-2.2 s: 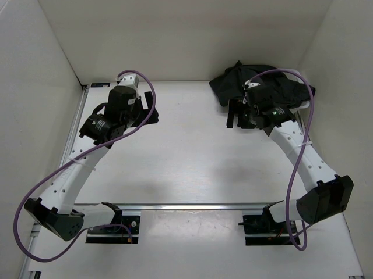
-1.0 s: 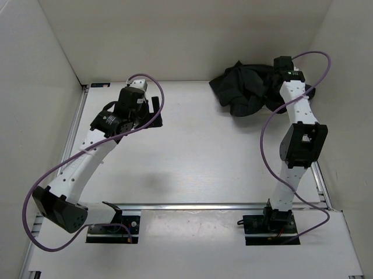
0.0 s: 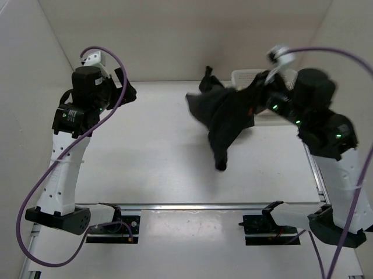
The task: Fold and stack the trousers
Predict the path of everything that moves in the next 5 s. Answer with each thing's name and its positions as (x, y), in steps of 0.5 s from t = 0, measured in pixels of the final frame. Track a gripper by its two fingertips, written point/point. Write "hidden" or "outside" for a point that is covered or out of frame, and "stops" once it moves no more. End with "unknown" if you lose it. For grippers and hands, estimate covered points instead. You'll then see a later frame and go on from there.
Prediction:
black trousers: (224, 113) (196, 145) (194, 145) (183, 99) (190, 139) (194, 155) (194, 156) (192, 151) (188, 145) (186, 150) (186, 158)
robot's left gripper: (115, 97)/(135, 90) (145, 130)/(162, 125) (161, 158)/(168, 156) (157, 98)/(157, 98) (129, 87)/(147, 83) (143, 126)/(144, 125) (142, 139)/(158, 133) (150, 125)/(150, 125) (108, 62)/(108, 62) (121, 127)/(123, 125) (105, 163)/(116, 149)
robot's right gripper: (232, 91)/(232, 91) (238, 147)/(245, 148) (209, 169)/(226, 170) (205, 101)/(205, 101) (245, 111)/(261, 112) (261, 151)/(261, 151) (229, 161)/(245, 167) (236, 139)/(236, 139) (264, 91)/(264, 91) (274, 152)/(278, 154) (233, 132)/(248, 137)

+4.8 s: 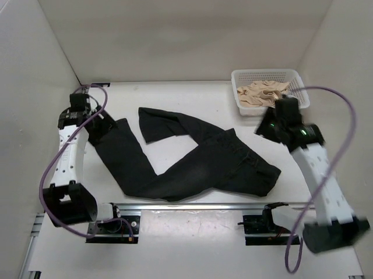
black trousers: (186, 158) (186, 158) (186, 157) (186, 137) (174, 112) (183, 145) (184, 148) (184, 148) (183, 151) stops
robot's left gripper: (105, 140)/(117, 129) (106, 170)/(115, 157) (112, 165)/(112, 165) (103, 119)/(103, 119) (96, 110)/(97, 108) (102, 115)/(103, 114) (146, 115)/(156, 111) (149, 123)/(159, 118) (130, 128)/(130, 128) (122, 101)/(133, 93) (129, 113)/(138, 103)
robot's right gripper: (256, 130)/(266, 134) (223, 125)/(235, 129) (229, 132)/(229, 132) (242, 84)/(242, 84) (275, 120)/(277, 121) (278, 144)/(278, 144) (235, 156)/(248, 162) (226, 152)/(241, 159) (234, 167)/(234, 167) (237, 142)/(245, 145) (237, 142)/(246, 145)

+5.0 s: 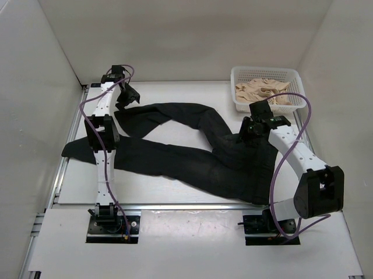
black trousers: (183, 153) (183, 153) (186, 151) (184, 151) (182, 152) (183, 149) (184, 144) stops
robot's left gripper: (129, 112)/(138, 103) (135, 107)/(135, 107) (125, 70)/(126, 70) (105, 113)/(114, 105) (125, 111)/(135, 105) (121, 115)/(128, 109) (115, 106)/(123, 99) (87, 103)/(96, 94) (92, 168)/(100, 156) (94, 162)/(101, 154) (94, 144)/(94, 144)
robot's right gripper: (237, 142)/(246, 145) (237, 144)/(246, 147) (242, 144)/(250, 147) (243, 145)/(252, 148) (242, 146)/(250, 150) (244, 144)/(251, 149) (255, 138)/(267, 145) (256, 131)/(273, 140) (249, 158)/(265, 167) (254, 157)/(272, 168) (247, 166)/(261, 177)

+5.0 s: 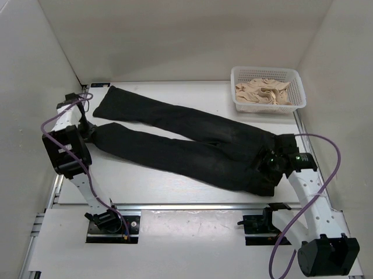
black trousers: (185, 142) (185, 142) (183, 138) (180, 131) (188, 128) (190, 127) (185, 131) (183, 136) (196, 135) (198, 134) (202, 131)
robot's left gripper: (93, 142)/(93, 142) (85, 127)/(85, 127) (86, 125)/(86, 125) (83, 119)/(83, 119) (99, 97)/(99, 97) (104, 103)/(104, 103) (87, 111)/(87, 111) (77, 117)/(77, 117) (106, 108)/(106, 108) (109, 97)/(109, 97) (108, 86)/(122, 78)
robot's right gripper: (247, 170)/(261, 180) (243, 187)/(251, 197) (252, 184)/(252, 184) (270, 157)/(270, 157) (275, 142)/(275, 142) (275, 135)/(275, 135) (282, 144)/(282, 144) (287, 159)/(287, 159) (285, 153)/(285, 153) (284, 144)/(284, 144) (288, 133)/(305, 145)

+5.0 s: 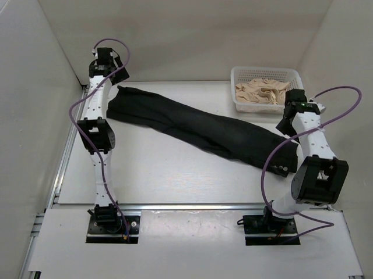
black trousers: (202, 131) (202, 131) (202, 131) (202, 131) (202, 130) (201, 129) (200, 127) (203, 136) (203, 137) (204, 136) (196, 142)
robot's left gripper: (109, 86)/(124, 78) (100, 92)/(104, 90) (113, 108)/(119, 105) (117, 108)/(117, 108) (113, 96)/(113, 96) (114, 96)/(114, 96) (113, 95)/(113, 95) (107, 128)/(117, 123) (100, 132)/(113, 122) (114, 126)/(115, 126) (99, 127)/(99, 126)
robot's right gripper: (287, 134)/(304, 145) (284, 139)/(298, 149) (282, 141)/(296, 150) (279, 141)/(293, 150) (254, 157)/(267, 168) (259, 160)/(266, 170) (274, 146)/(274, 146) (274, 162)/(279, 169) (273, 159)/(282, 171) (274, 164)/(274, 164) (276, 154)/(276, 154)

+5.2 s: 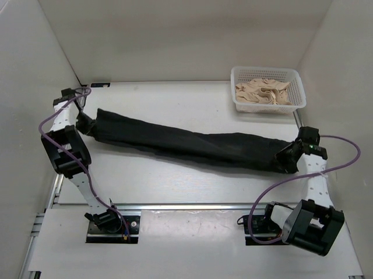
black trousers: (193, 144) (190, 149) (188, 148) (191, 149) (203, 152) (211, 154) (208, 153) (211, 155) stops
robot's left gripper: (94, 136)/(95, 135) (84, 146)/(95, 133) (93, 151)/(98, 144) (89, 111)/(90, 111) (162, 126)/(162, 126) (188, 160)/(188, 160) (165, 117)/(165, 117) (186, 150)/(187, 150) (188, 156)/(192, 157) (154, 140)/(168, 138) (132, 160)/(145, 154)
robot's right gripper: (273, 161)/(275, 164) (274, 150)/(285, 164) (274, 147)/(285, 161) (273, 146)/(283, 160) (270, 144)/(282, 157) (268, 145)/(280, 158) (267, 145)/(279, 158) (267, 146)/(279, 158) (267, 146)/(279, 159) (266, 147)/(279, 159) (260, 147)/(273, 157)

